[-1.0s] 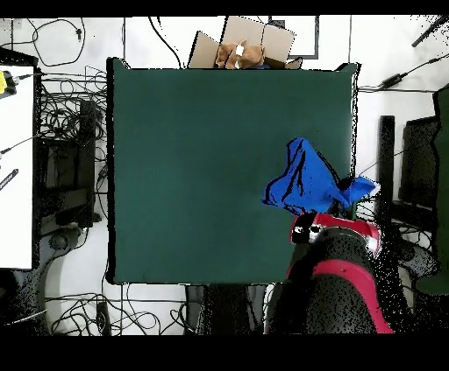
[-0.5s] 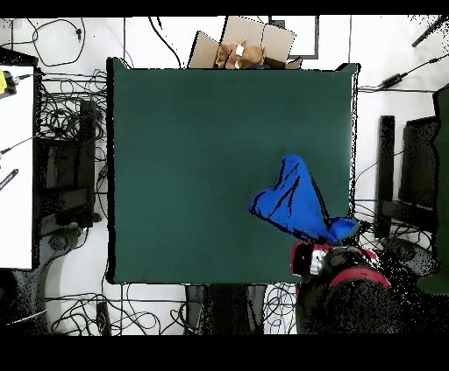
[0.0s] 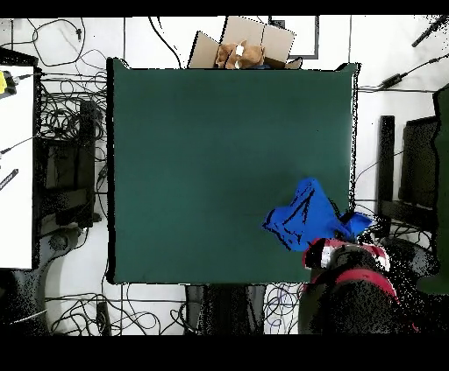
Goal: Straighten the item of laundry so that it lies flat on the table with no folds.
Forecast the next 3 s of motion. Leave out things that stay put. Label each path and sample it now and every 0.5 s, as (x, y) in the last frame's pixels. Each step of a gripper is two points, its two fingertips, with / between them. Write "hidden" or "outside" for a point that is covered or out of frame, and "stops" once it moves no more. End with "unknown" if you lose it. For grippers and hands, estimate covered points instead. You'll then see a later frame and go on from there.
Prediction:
blue cloth: (311, 217) (309, 192) (291, 218) (285, 217) (278, 217) (268, 212) (261, 200)
gripper: (343, 231)/(343, 231) (330, 235)/(330, 235) (315, 232)/(315, 232) (296, 225)/(296, 225) (278, 230)/(278, 230) (249, 215)/(249, 215) (237, 183)/(237, 183)

